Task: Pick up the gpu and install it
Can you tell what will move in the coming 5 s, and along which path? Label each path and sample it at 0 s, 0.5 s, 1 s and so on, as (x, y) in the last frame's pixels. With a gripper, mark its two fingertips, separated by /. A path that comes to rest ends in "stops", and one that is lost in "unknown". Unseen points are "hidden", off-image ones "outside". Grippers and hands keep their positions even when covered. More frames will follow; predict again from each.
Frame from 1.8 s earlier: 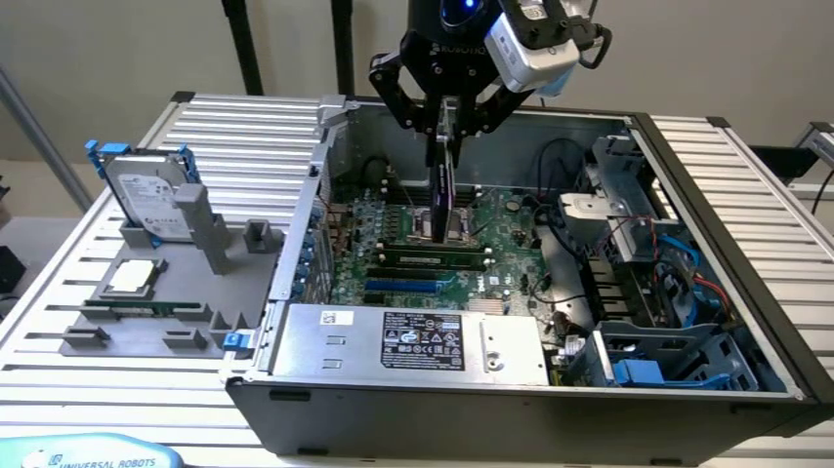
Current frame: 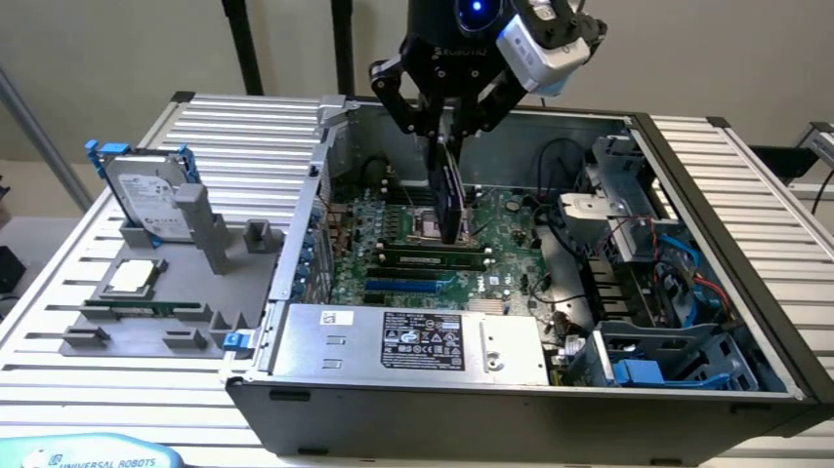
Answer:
gripper: (449, 164)/(431, 165) (448, 164)/(431, 166) (447, 165)/(431, 167) (446, 166)/(430, 169) (445, 167)/(430, 171) (444, 168)/(430, 173) (443, 169)/(430, 175) (442, 170)/(430, 177) (441, 171)/(430, 179) stops

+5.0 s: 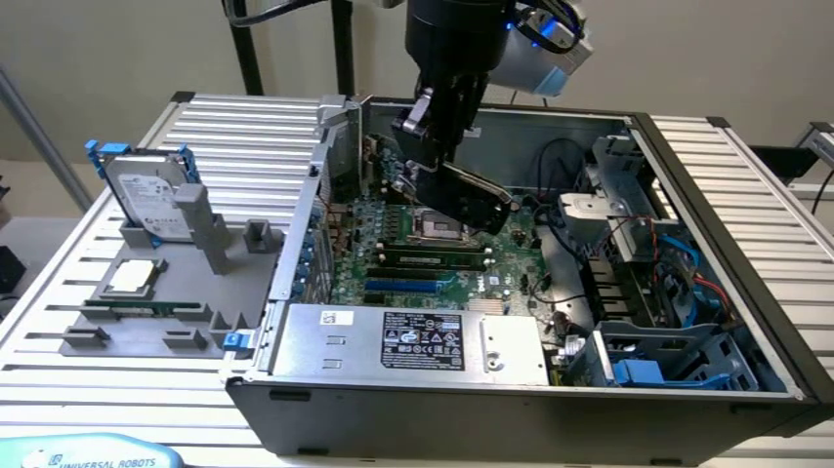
black graphics card: (433, 183) (432, 186) (431, 188) (430, 191) (429, 193) (427, 199) (424, 205) (418, 212) (414, 219) (412, 225) (410, 232)
gripper: (438, 175)/(430, 184) (437, 177)/(430, 187) (435, 179)/(430, 190) (434, 182)/(430, 193) (432, 186)/(430, 197) (431, 191)/(430, 202) (427, 198)/(427, 209) (418, 204)/(418, 216) (413, 212)/(414, 223) (410, 219)/(410, 231) (410, 226)/(410, 238)

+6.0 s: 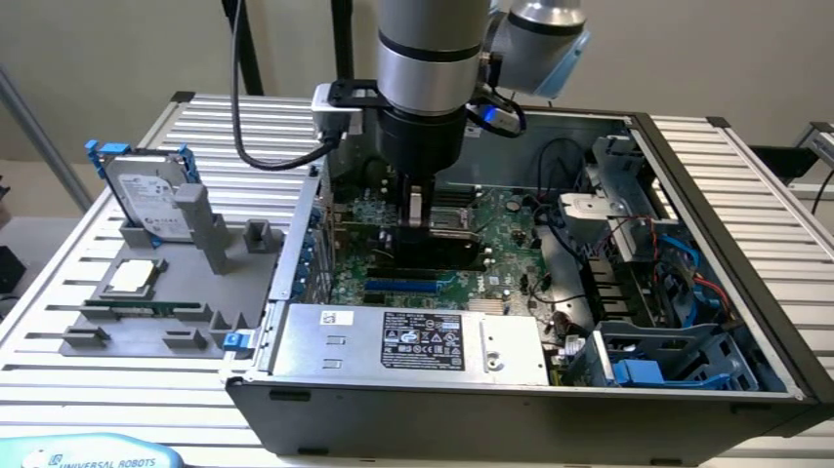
black graphics card: (407, 246) (405, 251) (403, 255) (401, 258) (399, 259) stops
gripper: (408, 238)/(408, 249) (407, 244)/(407, 255) (406, 248)/(406, 260) (404, 253)/(404, 264) (403, 254)/(403, 265) stops

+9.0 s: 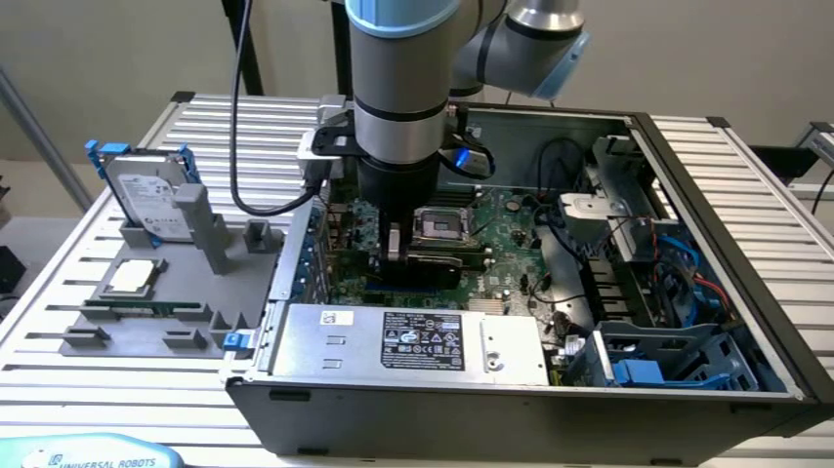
gripper: (395, 264)/(394, 275) (395, 264)/(394, 275) (395, 264)/(394, 275) (395, 264)/(394, 275) (395, 263)/(394, 275) (395, 264)/(394, 275) (394, 265)/(393, 276) (394, 265)/(393, 276) (394, 262)/(393, 278) (395, 252)/(393, 273) (396, 239)/(394, 260)

